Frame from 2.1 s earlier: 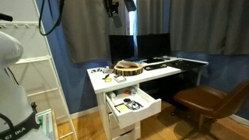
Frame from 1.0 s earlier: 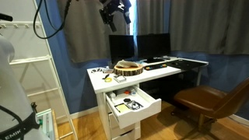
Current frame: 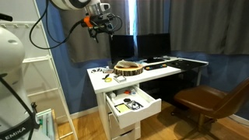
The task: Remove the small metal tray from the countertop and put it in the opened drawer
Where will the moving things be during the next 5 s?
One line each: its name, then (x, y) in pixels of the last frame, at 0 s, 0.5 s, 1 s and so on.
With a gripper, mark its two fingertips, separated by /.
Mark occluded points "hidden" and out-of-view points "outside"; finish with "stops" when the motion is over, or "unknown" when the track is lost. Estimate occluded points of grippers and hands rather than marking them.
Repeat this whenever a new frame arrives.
gripper: (112, 40)/(99, 42) (110, 48)/(99, 49) (111, 47)/(99, 49) (110, 48)/(99, 50) (115, 53)/(106, 56) (123, 62)/(115, 65) (127, 70)/(119, 73) (129, 72)/(121, 74) (131, 72)/(123, 75) (132, 75)/(125, 78) (131, 76)/(128, 78)

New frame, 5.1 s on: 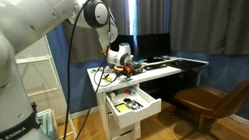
small metal tray: (123, 79) (123, 78) (123, 77) (122, 77) (122, 84) (130, 92) (135, 95) (135, 95) (137, 97) (139, 98) (140, 101)
gripper: (130, 76)/(128, 77) (128, 77)/(127, 77) (128, 75)/(128, 75) (126, 76)/(126, 76) (127, 83)/(127, 83) (136, 92)/(135, 93) (141, 92)/(141, 93) (140, 93)/(139, 93) (143, 92)/(143, 93) (144, 92)/(144, 92) (146, 93)/(146, 94)

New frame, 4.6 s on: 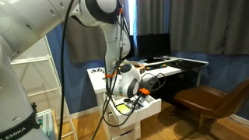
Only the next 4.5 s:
small metal tray: (139, 99) (141, 101) (141, 102) stops
gripper: (145, 92)/(144, 92) (146, 94)/(146, 94) (146, 96)/(146, 96) (146, 98)/(146, 99) (148, 101)/(148, 101) (150, 104)/(148, 106) (152, 99)/(146, 106) (156, 85)/(148, 92) (146, 74)/(136, 78) (140, 66)/(129, 66)

